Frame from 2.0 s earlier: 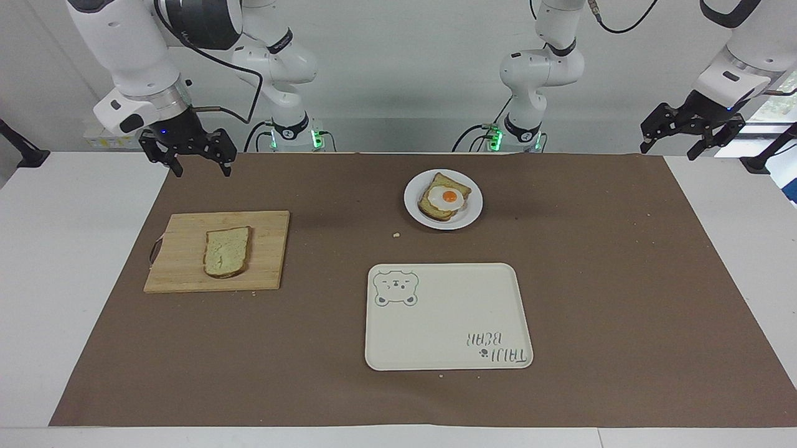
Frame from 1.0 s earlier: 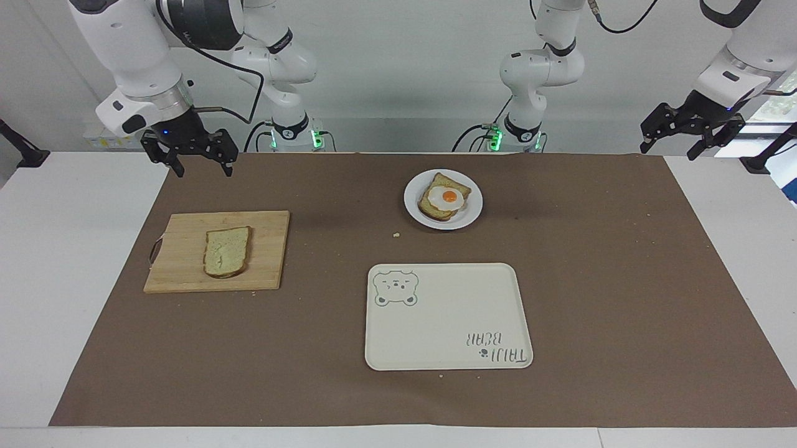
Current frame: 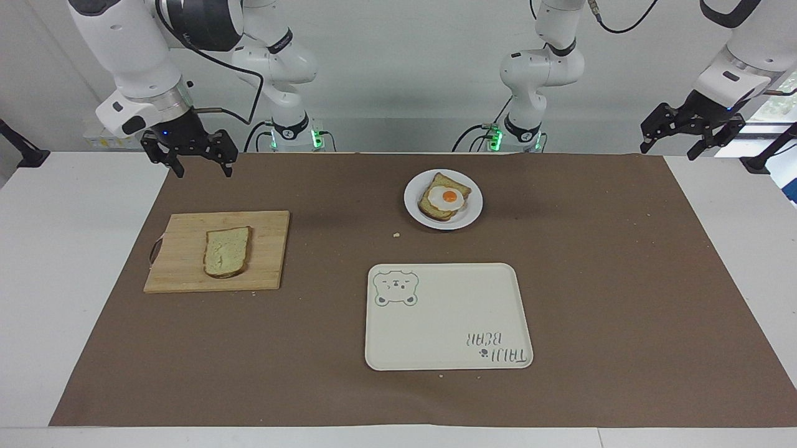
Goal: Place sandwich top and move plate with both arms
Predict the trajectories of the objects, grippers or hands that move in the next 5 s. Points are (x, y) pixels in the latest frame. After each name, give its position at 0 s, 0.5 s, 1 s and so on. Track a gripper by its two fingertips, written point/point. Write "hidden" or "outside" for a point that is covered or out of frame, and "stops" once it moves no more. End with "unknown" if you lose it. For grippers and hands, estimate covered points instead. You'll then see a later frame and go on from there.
plain bread slice: (227, 251) (227, 251) (227, 251) (227, 251) (227, 251) (227, 251) (227, 251) (226, 251) (237, 242) (280, 227) (330, 217)
robot's right gripper: (183, 174)/(227, 173) (180, 175)/(225, 175) (179, 201)/(221, 199) (175, 233)/(214, 230) (181, 252)/(215, 248) (189, 259)/(215, 256) (208, 258)/(214, 257) (205, 255)/(210, 254) (216, 243)/(219, 242) (259, 218)/(262, 218) (309, 214)/(312, 214)

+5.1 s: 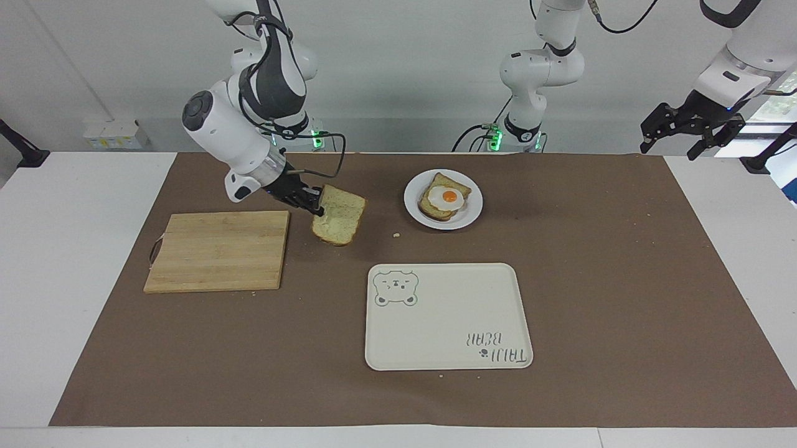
plain bread slice: (339, 215) (397, 205) (433, 194) (440, 192) stops
robot's left gripper: (646, 150)/(689, 155) (646, 150)/(689, 155) (646, 150)/(689, 155) (646, 150)/(689, 155) (646, 150)/(689, 155) (642, 150)/(686, 156) (640, 150)/(684, 156) (613, 146)/(651, 156) (561, 157)/(589, 174) (525, 164)/(544, 185) (506, 176)/(517, 196)
robot's right gripper: (319, 213)/(321, 213) (379, 200)/(381, 201) (415, 187)/(417, 187) (423, 184)/(425, 185) (426, 188)/(432, 190) (408, 172)/(431, 181) (361, 163)/(391, 171) (277, 177)/(316, 180) (193, 179)/(238, 179) (174, 170)/(219, 173) (180, 171)/(225, 173)

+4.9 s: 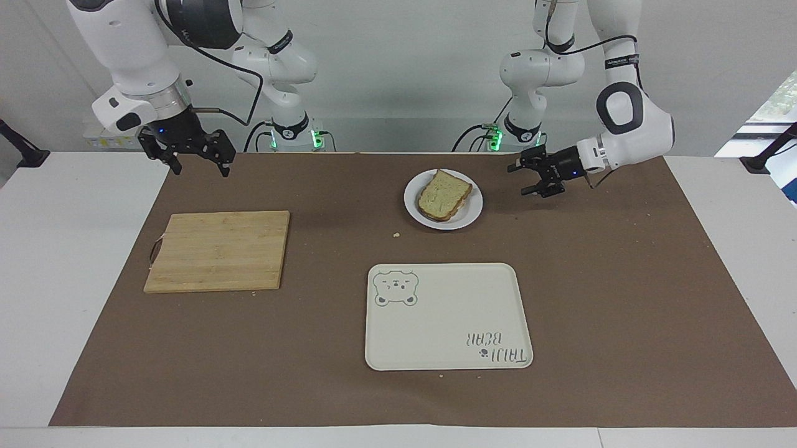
plain bread slice: (445, 195) (445, 195) (444, 195) (442, 193) (440, 192) (448, 190) (460, 214) (468, 262) (460, 308) (448, 319) (445, 318)
white round plate: (443, 199) (443, 199) (443, 199) (441, 198) (440, 197) (448, 195) (459, 218) (466, 266) (460, 312) (449, 322) (445, 322)
toast with fried egg: (445, 198) (445, 198) (444, 198) (442, 197) (440, 196) (448, 194) (460, 217) (467, 265) (459, 310) (448, 321) (445, 320)
robot's left gripper: (509, 171)/(522, 192) (487, 191)/(496, 205) (477, 200)/(485, 210) (469, 206)/(470, 207) (469, 204)/(470, 205) (476, 201)/(477, 202) (493, 216)/(493, 217) (508, 262)/(508, 263) (494, 306)/(494, 307) (485, 312)/(486, 312) (478, 309)/(479, 310)

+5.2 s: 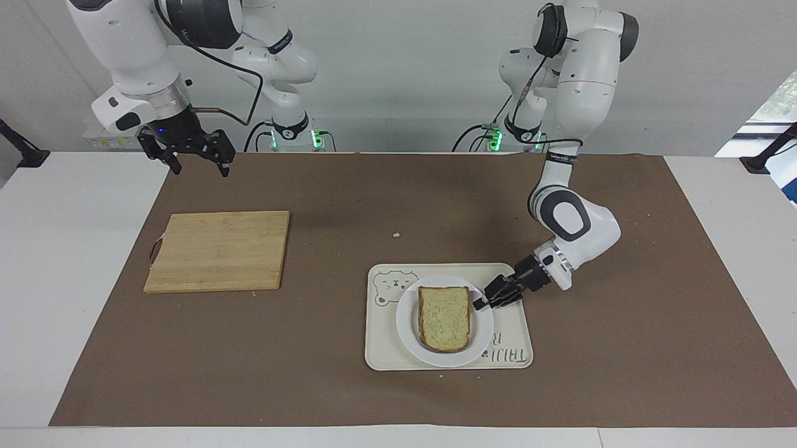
robot's left gripper: (477, 308)/(482, 311) (486, 299)/(501, 309) (510, 286)/(535, 300) (566, 258)/(602, 273) (621, 195)/(667, 207) (633, 140)/(679, 150) (634, 118)/(680, 124) (635, 120)/(682, 125) (634, 121)/(681, 125) (633, 127)/(679, 130) (628, 132)/(673, 136)

